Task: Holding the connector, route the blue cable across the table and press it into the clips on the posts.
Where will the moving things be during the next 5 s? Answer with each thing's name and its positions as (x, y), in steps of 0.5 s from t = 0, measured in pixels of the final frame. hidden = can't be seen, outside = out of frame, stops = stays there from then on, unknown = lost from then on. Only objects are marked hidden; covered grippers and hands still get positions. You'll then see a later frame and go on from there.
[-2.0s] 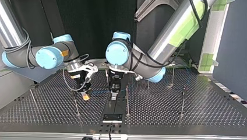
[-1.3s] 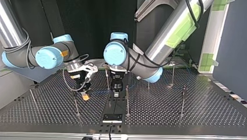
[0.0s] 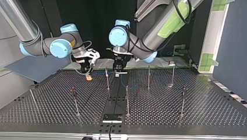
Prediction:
robot's left gripper: (117, 76) (119, 66) (117, 67) (116, 69) (115, 69) (114, 73) (114, 79) (118, 83) (120, 79) (117, 71) (103, 66)
robot's right gripper: (91, 75) (89, 73) (95, 68) (94, 69) (95, 69) (90, 72) (85, 75) stops

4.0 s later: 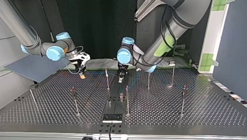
robot's left gripper: (120, 79) (117, 71) (103, 66) (99, 64) (98, 64) (94, 68) (95, 70) (96, 71) (97, 71) (96, 71) (95, 73)
robot's right gripper: (85, 74) (84, 74) (83, 74) (80, 75) (80, 75) (80, 75) (80, 75) (80, 75) (80, 75) (80, 75) (76, 79)

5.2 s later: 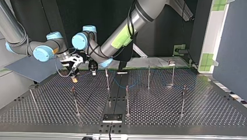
blue cable with connector: (140, 78) (138, 78) (137, 79) (136, 79) (134, 79) (133, 79) stops
robot's left gripper: (94, 74) (95, 77) (92, 79) (91, 79) (88, 80) (82, 86) (85, 94) (85, 97) (89, 100) (93, 92) (93, 86)
robot's right gripper: (77, 78) (75, 81) (69, 85) (66, 86) (62, 87) (60, 88) (61, 89) (58, 91) stops

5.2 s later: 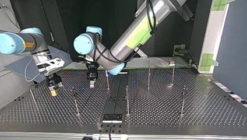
robot's left gripper: (92, 84) (83, 72) (82, 68) (93, 73) (99, 69) (103, 63) (108, 57) (112, 51) (119, 44) (124, 38) (124, 38)

